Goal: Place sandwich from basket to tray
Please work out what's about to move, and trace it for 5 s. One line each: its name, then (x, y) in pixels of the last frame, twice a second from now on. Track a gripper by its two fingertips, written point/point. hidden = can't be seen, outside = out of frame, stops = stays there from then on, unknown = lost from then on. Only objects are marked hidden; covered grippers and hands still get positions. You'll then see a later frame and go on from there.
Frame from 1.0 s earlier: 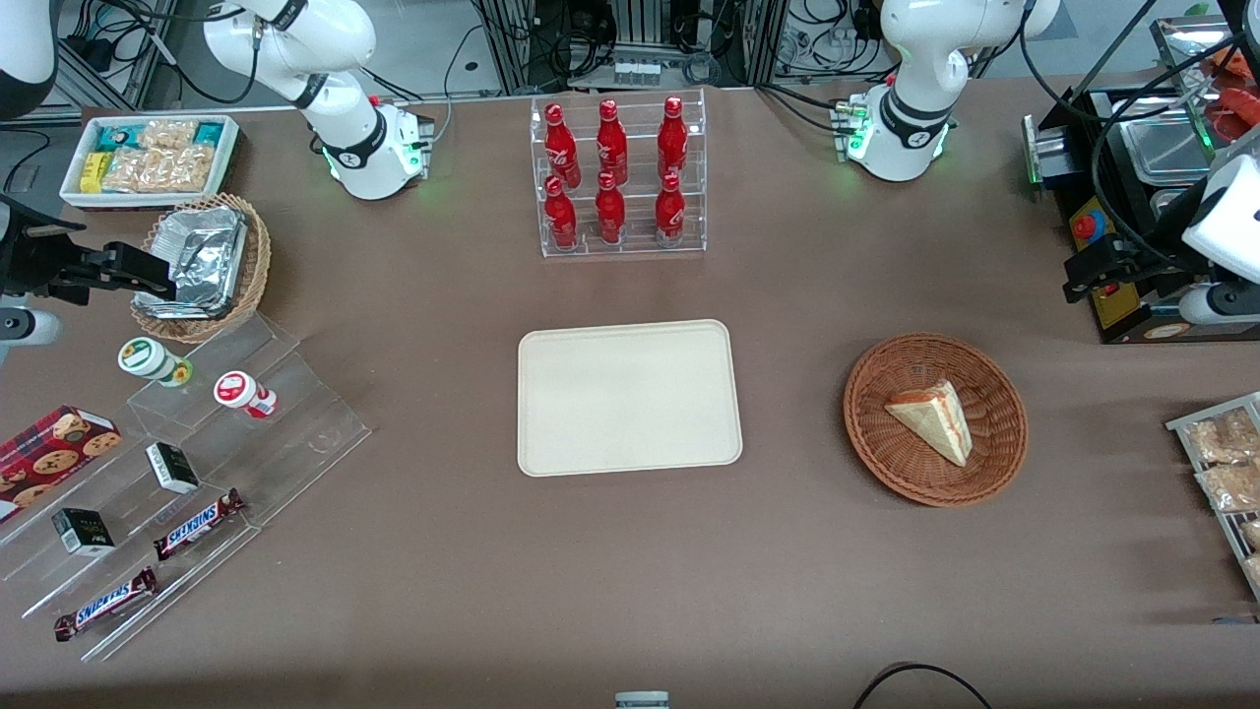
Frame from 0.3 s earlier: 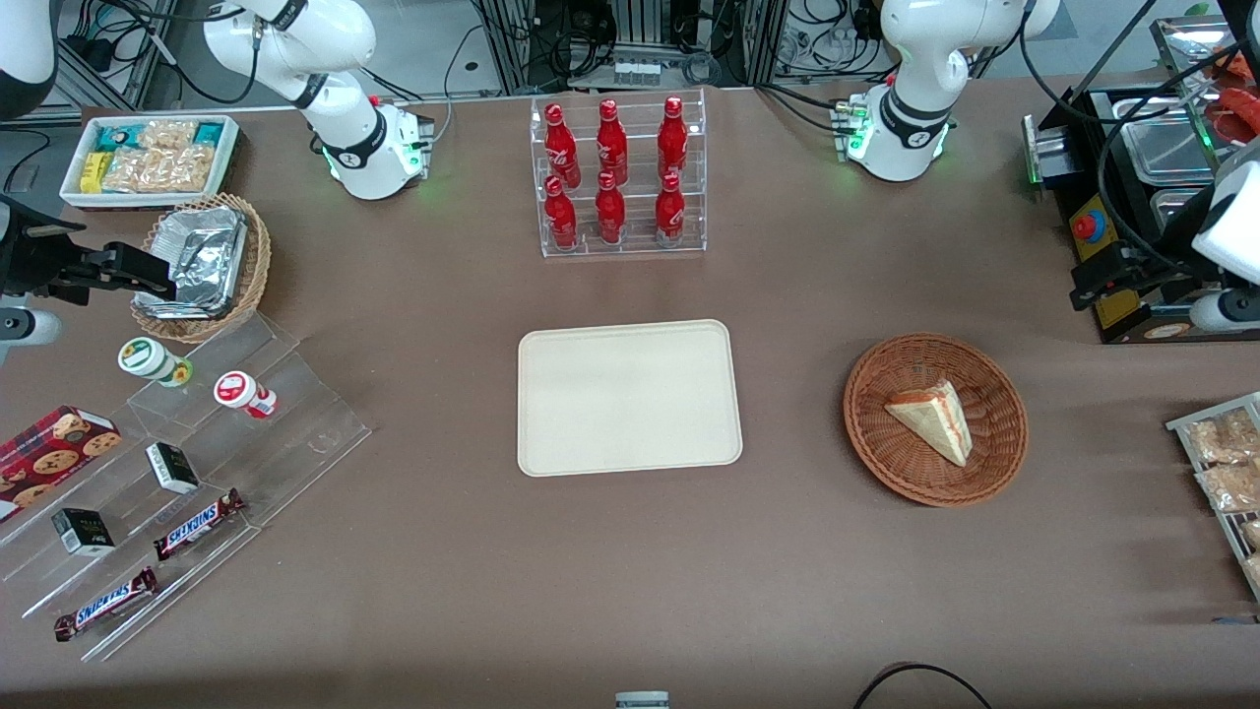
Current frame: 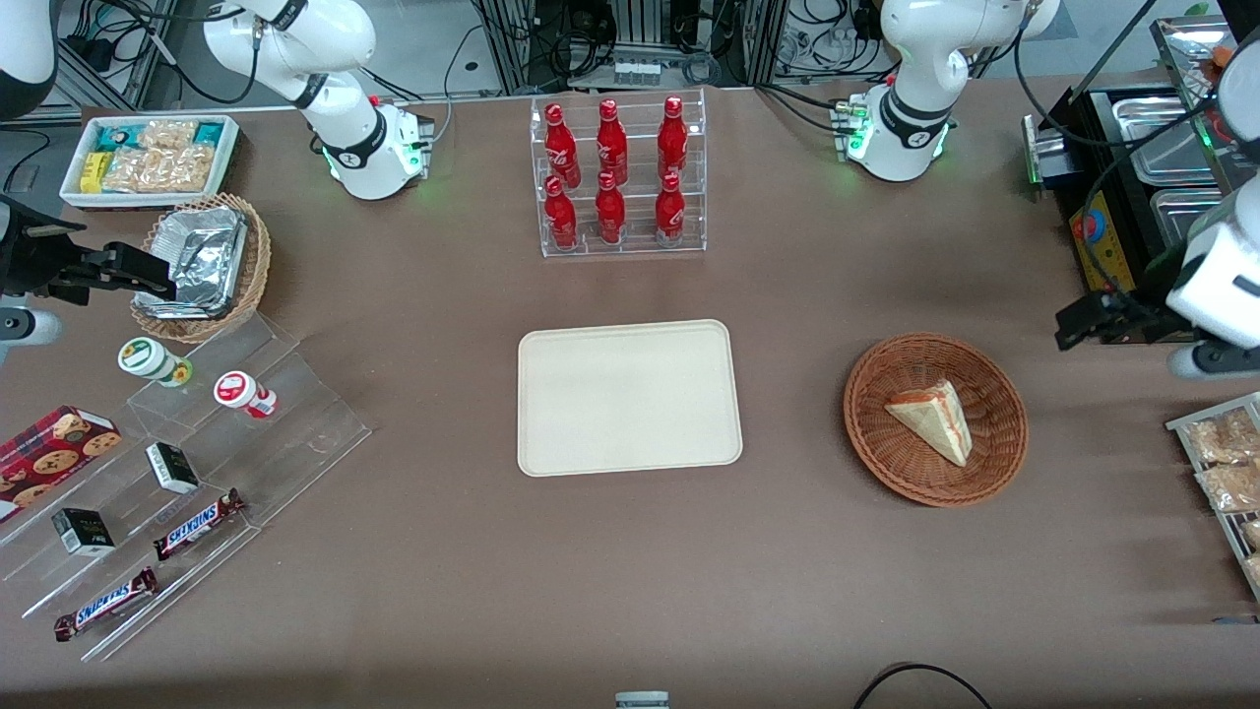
triangular sandwich: (935, 420) (935, 420) (935, 420) (935, 420) (935, 420) (935, 420) (936, 420) (941, 423) (919, 405) (792, 391) (688, 378)
gripper: (1063, 343)/(1142, 336) (1030, 390)/(1097, 373) (995, 420)/(1046, 389) (959, 428)/(998, 390) (937, 416)/(973, 381) (929, 418)/(966, 384) (921, 417)/(945, 395) (936, 412)/(946, 403) (919, 387)/(928, 382) (775, 357)/(785, 356) (681, 346)/(690, 346)

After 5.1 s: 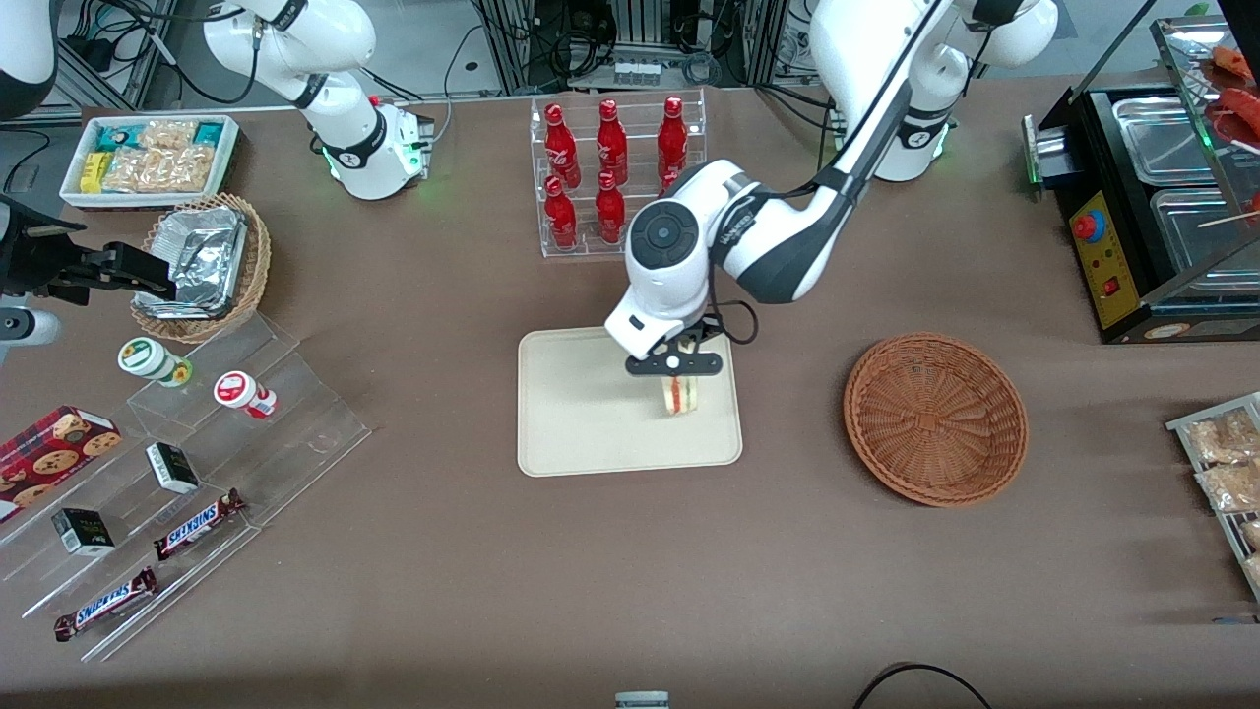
triangular sandwich: (679, 376) (647, 382) (631, 384) stops
gripper: (673, 345)/(682, 345) (642, 352)/(651, 352) (627, 363)/(636, 363) (622, 363)/(631, 363) (611, 373)/(654, 373) (629, 393)/(686, 386) (724, 408)/(787, 390) (844, 365)/(915, 349) (940, 329)/(1015, 319) (1016, 311)/(1094, 305) (1056, 312)/(1134, 302)

